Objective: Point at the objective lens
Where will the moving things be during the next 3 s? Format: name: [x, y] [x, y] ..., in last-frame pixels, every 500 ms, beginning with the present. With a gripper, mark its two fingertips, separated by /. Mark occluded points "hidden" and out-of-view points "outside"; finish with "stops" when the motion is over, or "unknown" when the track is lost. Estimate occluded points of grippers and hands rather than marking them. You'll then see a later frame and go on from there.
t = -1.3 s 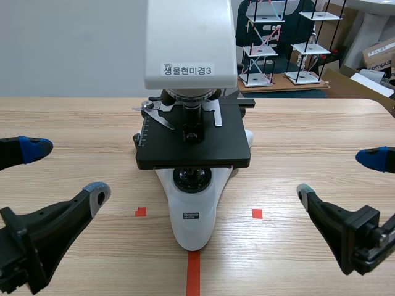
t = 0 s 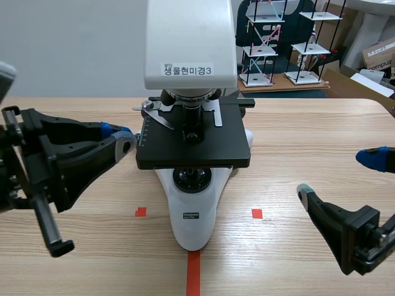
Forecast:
robot's left gripper: [127, 141]/[127, 141] [152, 125]/[152, 125] [157, 131]/[157, 131] stops

